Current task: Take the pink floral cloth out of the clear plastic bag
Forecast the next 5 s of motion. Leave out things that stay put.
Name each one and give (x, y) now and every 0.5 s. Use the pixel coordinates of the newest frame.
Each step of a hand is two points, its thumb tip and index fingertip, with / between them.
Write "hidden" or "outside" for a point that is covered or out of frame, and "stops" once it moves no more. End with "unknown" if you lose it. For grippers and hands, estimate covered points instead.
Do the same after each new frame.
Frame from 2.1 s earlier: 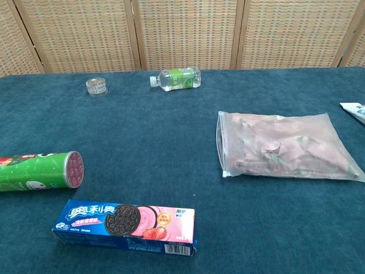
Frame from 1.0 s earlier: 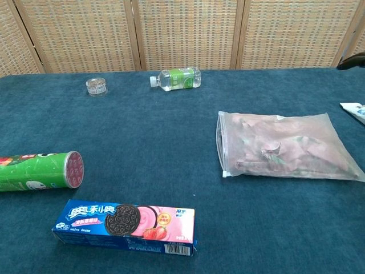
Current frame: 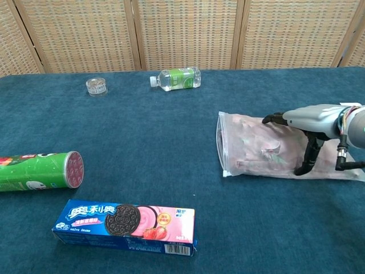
clear plastic zip bag: (285, 147) (286, 146) (281, 139) (234, 114) (173, 111) (160, 110) (161, 101) (159, 99) (159, 96) (161, 97) (163, 98)
pink floral cloth: (287, 147) (287, 147) (280, 141) (234, 116) (174, 113) (160, 111) (161, 102) (160, 101) (159, 98) (162, 98) (164, 99)
left robot hand: outside outside outside outside (12, 103)/(36, 29) (63, 95)/(84, 27) (79, 102)/(98, 37) (101, 106)/(121, 43) (110, 103)/(136, 44) (119, 97)/(147, 48) (125, 90)/(149, 48)
right robot hand: (295, 173)/(263, 122) (303, 167)/(274, 120) (293, 154)/(279, 126) (249, 130)/(237, 99) (187, 126)/(178, 96) (173, 124)/(166, 95) (173, 117)/(168, 88) (172, 116)/(166, 86) (171, 114)/(167, 84) stops

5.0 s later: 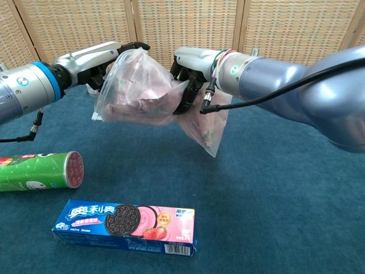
clear plastic zip bag: (163, 98) (167, 103) (167, 118) (162, 110) (163, 106) (163, 107) (164, 107) (165, 106) (164, 107) (163, 108) (162, 109)
pink floral cloth: (164, 99) (168, 104) (168, 119) (163, 111) (164, 108) (164, 108) (164, 109) (165, 108) (165, 108) (164, 110) (163, 111)
left robot hand: (125, 90)/(149, 48) (130, 94)/(154, 54) (135, 98)/(157, 62) (131, 84)/(157, 49) (134, 79)/(159, 44) (135, 80)/(159, 46) (135, 82)/(159, 48) (136, 81)/(160, 48) (137, 81)/(161, 48) (136, 84)/(160, 50) (134, 86)/(159, 52)
right robot hand: (173, 113)/(170, 83) (180, 119)/(175, 86) (203, 129)/(183, 81) (261, 127)/(227, 77) (296, 146)/(250, 110) (288, 162)/(237, 144) (244, 163)/(201, 158) (214, 157)/(186, 159) (205, 153)/(182, 156) (201, 155)/(181, 157) (196, 156)/(180, 158)

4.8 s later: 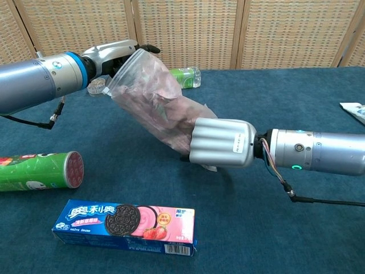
clear plastic zip bag: (163, 109) (161, 110) (161, 110) (160, 109) (169, 108) (192, 113) (226, 114) (267, 98) (285, 102) (286, 97) (287, 108)
pink floral cloth: (164, 111) (162, 111) (162, 112) (162, 111) (160, 102) (143, 90) (124, 75) (115, 65) (105, 104) (105, 123) (109, 128)
left robot hand: (135, 85)/(160, 51) (132, 86)/(158, 52) (131, 86)/(157, 53) (129, 85)/(155, 50) (114, 73)/(134, 32) (72, 46)/(89, 9) (24, 24)/(41, 0) outside outside outside outside
right robot hand: (198, 156)/(181, 158) (193, 156)/(180, 158) (186, 156)/(179, 159) (188, 157)/(182, 160) (206, 149)/(200, 152) (234, 138)/(229, 140) (266, 125)/(260, 127) (305, 106)/(299, 107) (326, 102)/(321, 102) (336, 96)/(323, 92) (355, 91)/(318, 75)

